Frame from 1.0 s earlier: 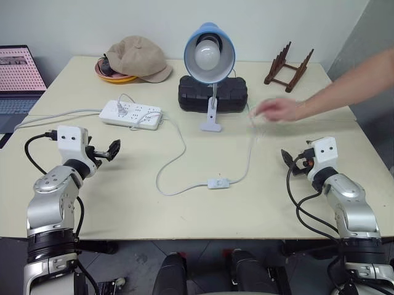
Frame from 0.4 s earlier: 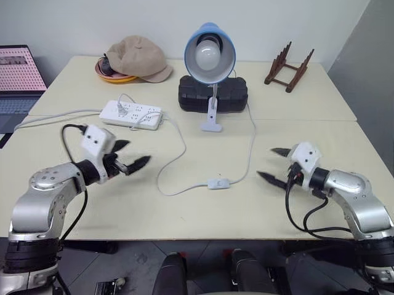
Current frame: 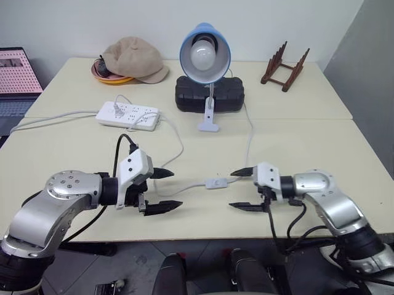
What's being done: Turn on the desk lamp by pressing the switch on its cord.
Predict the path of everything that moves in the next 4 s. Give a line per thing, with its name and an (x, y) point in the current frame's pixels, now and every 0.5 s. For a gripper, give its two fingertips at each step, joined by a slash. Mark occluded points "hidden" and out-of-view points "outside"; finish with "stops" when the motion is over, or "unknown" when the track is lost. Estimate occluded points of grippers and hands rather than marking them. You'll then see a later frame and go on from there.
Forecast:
white inline cord switch: (218, 183) (218, 183) (214, 173) (209, 159) (205, 157) (204, 157) (204, 157) (207, 156) (215, 166)
left gripper: (183, 203)/(174, 175) (181, 207)/(173, 179) (187, 200)/(177, 177) (200, 185)/(187, 174) (207, 163)/(191, 161) (208, 158)/(192, 157) (206, 158)/(194, 157) (200, 168)/(190, 164) (183, 177)/(168, 156)
right gripper: (228, 204)/(230, 175) (222, 195)/(223, 171) (217, 181)/(218, 165) (211, 165)/(213, 154) (208, 163)/(210, 151) (208, 163)/(209, 151) (207, 163)/(208, 151) (210, 163)/(211, 150) (218, 173)/(220, 159)

